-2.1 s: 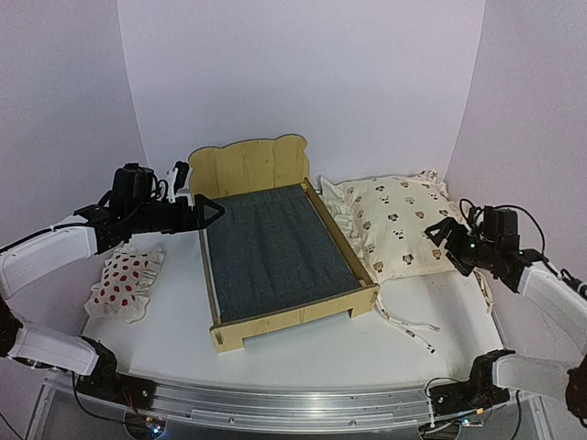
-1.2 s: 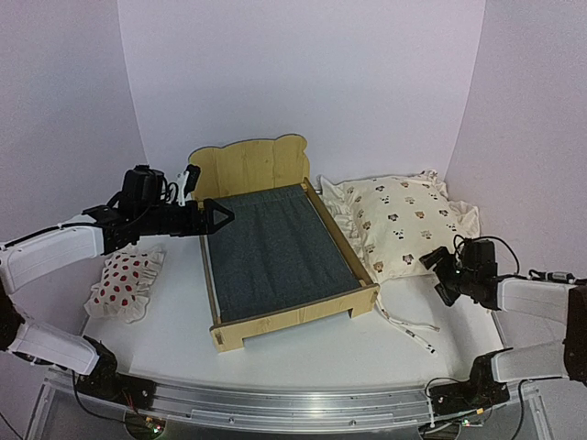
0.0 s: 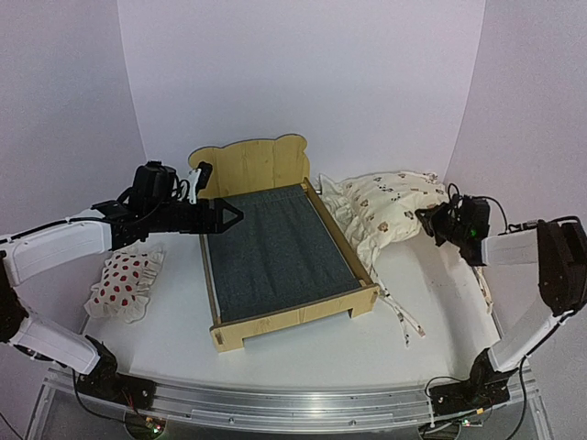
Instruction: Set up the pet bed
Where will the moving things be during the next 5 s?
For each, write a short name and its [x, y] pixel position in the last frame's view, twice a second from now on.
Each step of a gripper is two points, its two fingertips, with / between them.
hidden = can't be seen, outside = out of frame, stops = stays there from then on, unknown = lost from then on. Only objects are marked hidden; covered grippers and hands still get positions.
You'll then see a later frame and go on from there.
cream animal-print cushion: [391, 215] [408, 193] [408, 227] [410, 252] [416, 261] [408, 287] [408, 287] [410, 285] [412, 276] [416, 221] [329, 204]
robot's left gripper: [220, 218]/[242, 216] [248, 216]/[271, 216] [302, 242]/[326, 232] [327, 254]/[349, 238] [327, 243]/[352, 231] [344, 238]/[374, 234] [352, 268]/[381, 270] [366, 270]/[377, 271] [372, 271]/[372, 271] [364, 207]/[364, 207] [293, 172]/[294, 172]
robot's right gripper: [418, 212]/[418, 212] [427, 150]/[427, 151] [438, 220]/[438, 221] [454, 213]/[464, 244] [470, 188]/[474, 219] [444, 247]/[470, 269] [447, 275]/[476, 289] [447, 278]/[458, 290] [455, 247]/[455, 248] [452, 173]/[452, 173] [361, 173]/[362, 173]

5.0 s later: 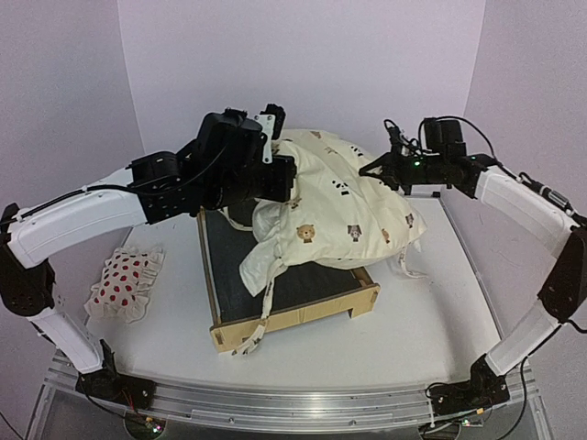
cream animal-print cushion: [330, 203] [307, 215] [284, 226] [274, 235] [272, 241] [272, 246] [272, 248] [272, 248] [273, 248] [274, 246] [281, 237]
robot's left gripper: [293, 172]/[294, 172] [258, 167]/[258, 167] [219, 189]/[220, 189] [220, 219]/[220, 219] [216, 232]/[217, 232] [200, 250]/[220, 250] [188, 186]/[227, 187] [182, 162]/[211, 164] [190, 167]/[216, 170] [200, 170]/[212, 173] [182, 196]/[195, 197]
robot's right gripper: [361, 173]/[362, 173] [324, 178]/[325, 178] [318, 189]/[318, 189] [316, 217]/[316, 217] [315, 215]/[315, 215] [313, 223]/[324, 223] [340, 200]/[365, 205] [335, 278]/[360, 282] [324, 313]/[349, 313] [337, 299]/[361, 299] [364, 270]/[388, 277]

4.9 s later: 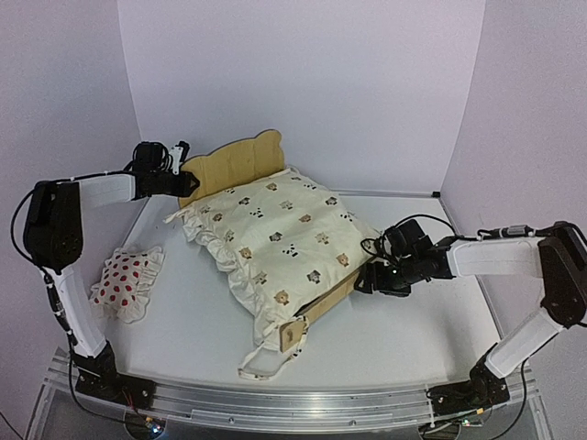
cream animal-print cushion: [277, 239] [293, 230] [314, 232] [317, 233] [317, 233] [317, 233] [318, 232] [332, 229] [344, 230] stops
wooden pet bed frame: [272, 238] [283, 233] [300, 234] stops
robot's left gripper: [189, 183]/[200, 184] [192, 219]/[208, 218] [203, 254]/[231, 253] [186, 256]/[217, 255] [168, 250]/[199, 249] [164, 251]/[195, 249] [174, 252]/[201, 252] [200, 228]/[223, 230] [240, 228]/[257, 233] [253, 232]/[269, 237] [273, 238]/[285, 242]
robot's right gripper: [355, 285]/[380, 288] [381, 250]/[406, 258] [379, 214]/[408, 220] [274, 224]/[304, 218] [220, 241]/[249, 228] [236, 260]/[253, 251] [245, 259]/[245, 259] [262, 197]/[262, 197] [291, 194]/[291, 194] [306, 185]/[306, 185] [309, 188]/[309, 188]

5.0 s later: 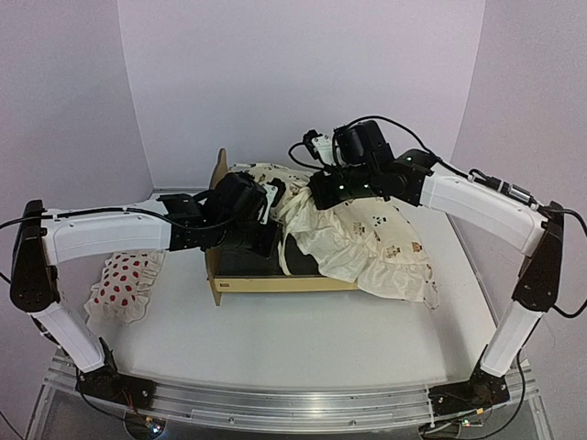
cream animal-print cushion: [348, 229] [349, 230] [353, 221] [353, 223] [350, 233] [349, 236] [350, 237] [349, 240] [347, 242] [344, 244] [341, 244]
robot's left gripper: [278, 237]/[280, 237] [259, 219]/[260, 219] [258, 204]/[258, 204] [258, 212]/[259, 212] [249, 238]/[249, 238] [251, 253]/[251, 253] [270, 245]/[270, 245] [272, 242]/[272, 242] [259, 252]/[261, 252] [244, 267]/[271, 272] [232, 302]/[254, 308]
robot's right gripper: [310, 189]/[310, 189] [308, 192]/[308, 192] [306, 166]/[306, 166] [309, 173]/[309, 173] [296, 198]/[296, 198] [294, 203]/[294, 203] [308, 197]/[308, 197] [309, 197]/[309, 197] [305, 208]/[305, 208] [311, 222]/[311, 222] [316, 233]/[316, 233]

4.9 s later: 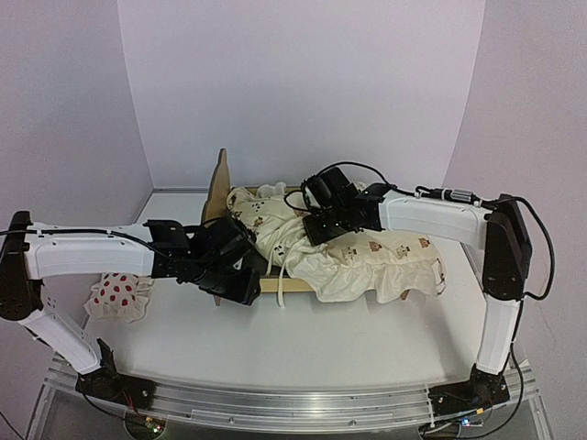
cream animal-print cushion: [341, 244] [340, 245] [339, 245] [339, 245] [338, 246] [335, 246] [327, 245] [318, 247] [311, 250] [309, 252] [304, 247]
wooden pet bed frame: [303, 235] [303, 235] [303, 235] [303, 235] [303, 235] [302, 235] [298, 236] [286, 239] [278, 242] stops
robot's left gripper: [236, 287]/[259, 293] [237, 310]/[258, 315] [240, 309]/[262, 314] [242, 301]/[261, 305] [253, 306]/[253, 306] [235, 316]/[236, 316] [205, 316]/[205, 316] [185, 322]/[185, 322] [178, 325]/[179, 325] [179, 328]/[180, 328] [184, 326]/[184, 326]
robot's right gripper: [316, 229]/[316, 229] [313, 236]/[313, 236] [311, 239]/[311, 239] [309, 241]/[309, 241] [307, 242]/[307, 242] [301, 243]/[301, 243] [274, 253]/[274, 253] [229, 258]/[244, 254] [220, 253]/[243, 244] [219, 268]/[230, 261] [221, 245]/[222, 245]

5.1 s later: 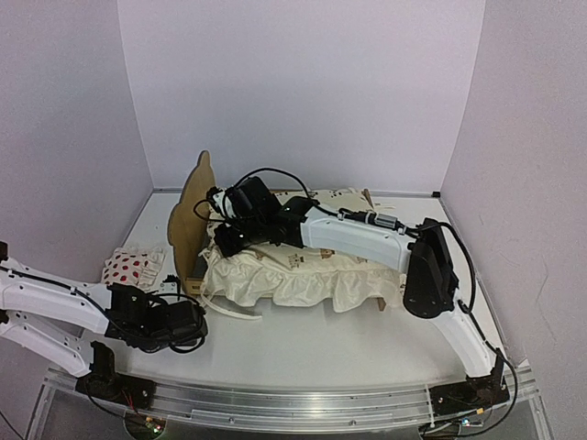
cream animal-print cushion: [303, 247] [297, 251] [297, 255] [296, 257] [297, 258] [298, 258] [298, 258] [299, 256] [300, 251] [302, 246] [305, 240]
wooden pet bed frame: [278, 242] [278, 242] [278, 242] [277, 244] [277, 245] [277, 245] [277, 245] [280, 242] [283, 238] [285, 234] [288, 228]
robot's left gripper: [184, 326]/[185, 326] [172, 324]/[173, 324] [180, 286]/[180, 286] [175, 278]/[176, 278] [172, 333]/[172, 333] [165, 337]/[176, 338] [167, 327]/[187, 327] [184, 310]/[199, 310] [186, 311]/[201, 312] [182, 312]/[200, 314] [203, 302]/[219, 304]
robot's right gripper: [219, 239]/[219, 239] [212, 249]/[216, 247] [206, 240]/[227, 227] [231, 262]/[250, 249] [250, 269]/[266, 256] [252, 274]/[269, 258] [245, 304]/[258, 291] [239, 340]/[252, 327] [230, 318]/[241, 308] [253, 288]/[265, 280] [263, 285]/[276, 276]

